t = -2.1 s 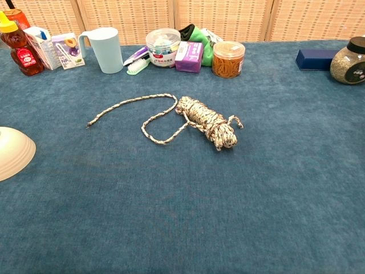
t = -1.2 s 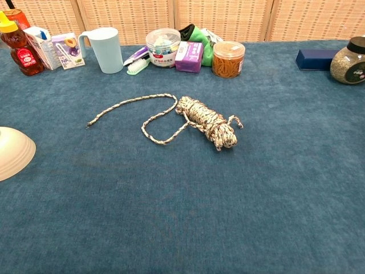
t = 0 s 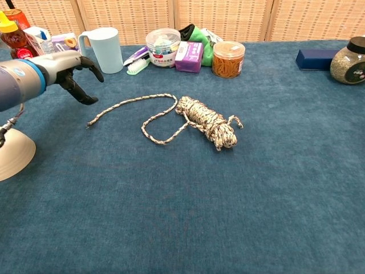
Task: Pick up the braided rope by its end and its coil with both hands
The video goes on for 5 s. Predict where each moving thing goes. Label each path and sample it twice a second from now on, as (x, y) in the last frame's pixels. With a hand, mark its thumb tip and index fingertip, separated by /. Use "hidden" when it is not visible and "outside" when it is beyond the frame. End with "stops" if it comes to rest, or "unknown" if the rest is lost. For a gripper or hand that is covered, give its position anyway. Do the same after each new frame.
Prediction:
left robot hand: (96, 100)/(102, 81) (107, 111)/(111, 92) (109, 115)/(113, 97) (103, 115)/(107, 97) (96, 110)/(100, 93) (96, 111)/(99, 98) (96, 113)/(98, 104) stops

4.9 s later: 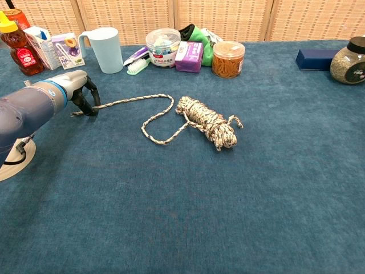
coiled braided rope: (191, 118) (191, 118) (191, 117) (191, 116) (189, 113) (187, 111) stops
left robot hand: (95, 113)/(98, 106) (94, 111)/(97, 105) (93, 103)/(97, 96) (90, 81)/(93, 75) (76, 37)/(81, 31) (52, 5)/(58, 3) (39, 0)/(46, 0) (37, 1)/(44, 0) (34, 0)/(41, 0) outside outside
right robot hand: outside outside outside outside (344, 111)/(311, 38) (283, 122)/(257, 56) (227, 136)/(214, 77) (208, 145)/(207, 88) (204, 146)/(206, 94) (209, 144)/(210, 107) (212, 142)/(215, 112)

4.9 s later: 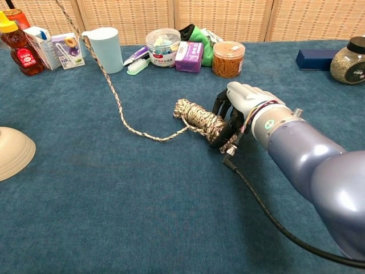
coiled braided rope: (185, 111) (187, 104) (192, 88) (175, 97) (170, 110) (162, 126) (157, 136) (147, 144) (125, 114) (129, 60) (147, 44)
right robot hand: (211, 146)/(214, 114) (215, 127)/(216, 103) (220, 104)/(216, 79) (198, 113)/(192, 88) (192, 127)/(183, 101) (184, 144)/(172, 117) (184, 156)/(167, 128) (176, 165)/(157, 135) (153, 137)/(139, 100) (152, 81)/(148, 46) (163, 59)/(168, 28)

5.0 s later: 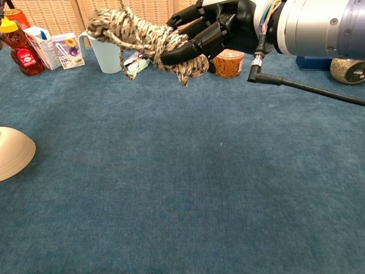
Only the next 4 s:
coiled braided rope: (147, 44) (163, 32) (176, 46) (167, 72) (148, 99) (115, 82) (115, 62) (108, 67) (112, 65)
left robot hand: outside (86, 2)/(90, 0) outside outside outside outside (115, 4)/(120, 0) (122, 8)/(128, 2) (128, 8)/(132, 1)
right robot hand: (163, 59)/(168, 28) (175, 42)/(189, 17) (188, 56)/(201, 33) (180, 87)/(188, 62) (161, 115)/(160, 88) (136, 101)/(134, 68) (137, 80)/(137, 47) (131, 86)/(132, 51) (137, 84)/(137, 48)

